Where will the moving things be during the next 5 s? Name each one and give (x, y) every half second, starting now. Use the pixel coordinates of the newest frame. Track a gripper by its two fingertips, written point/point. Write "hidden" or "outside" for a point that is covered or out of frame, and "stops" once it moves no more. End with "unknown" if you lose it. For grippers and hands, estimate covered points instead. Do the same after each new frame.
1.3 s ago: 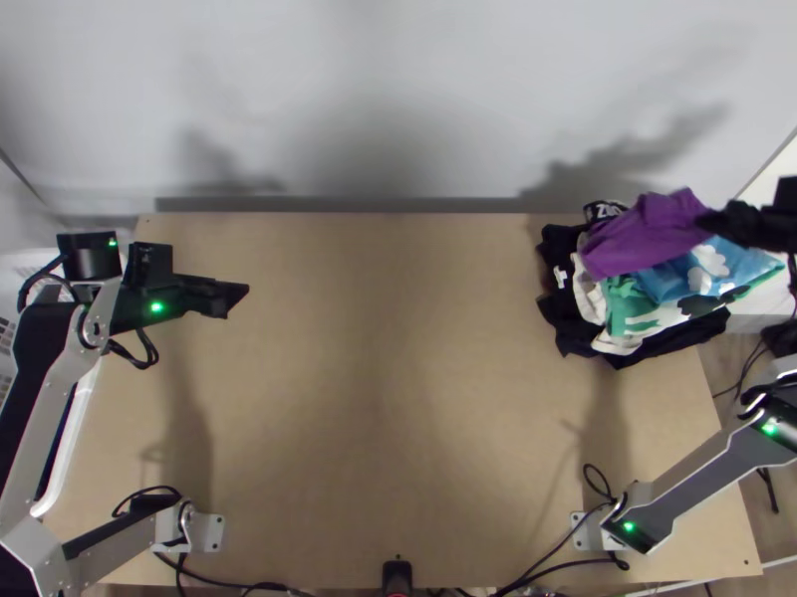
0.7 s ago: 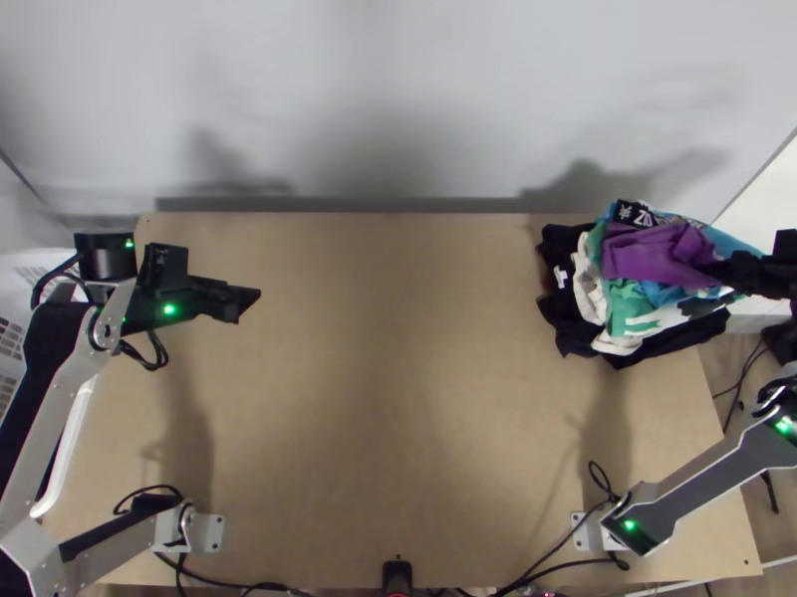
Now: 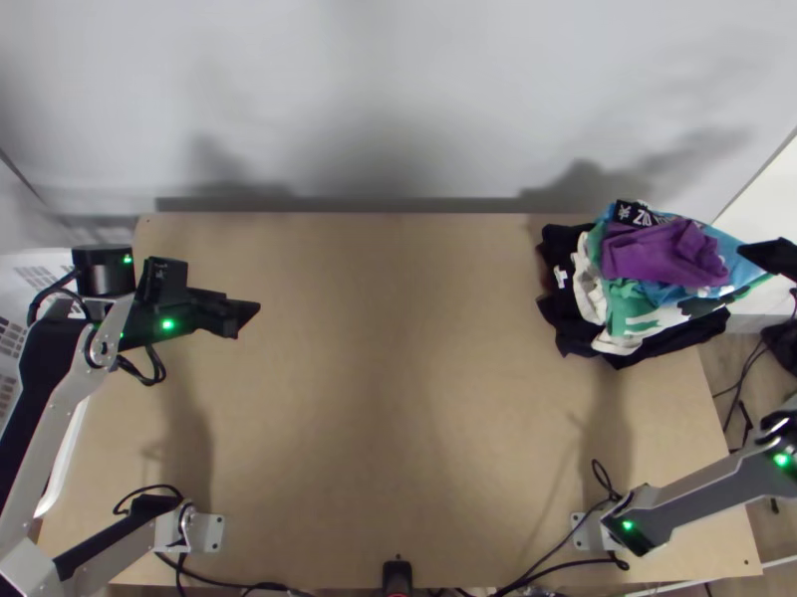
robot's left gripper: (226, 299)/(262, 309) (218, 304)/(256, 315) (214, 309)/(254, 320) (215, 312)/(254, 323) (213, 315)/(253, 327) (211, 313)/(251, 326) (215, 312)/(255, 327) (199, 307)/(245, 325) (212, 340)/(256, 361) (211, 362)/(254, 384) (215, 369)/(257, 392)
robot's right gripper: (731, 245)/(757, 256) (650, 244)/(651, 244) (625, 236)/(625, 236) (641, 212)/(641, 212) (639, 218)/(639, 218) (635, 213)/(683, 209) (693, 189)/(762, 182) (681, 306)/(757, 310) (650, 347)/(714, 356) (624, 364)/(683, 365) (612, 375)/(668, 370)

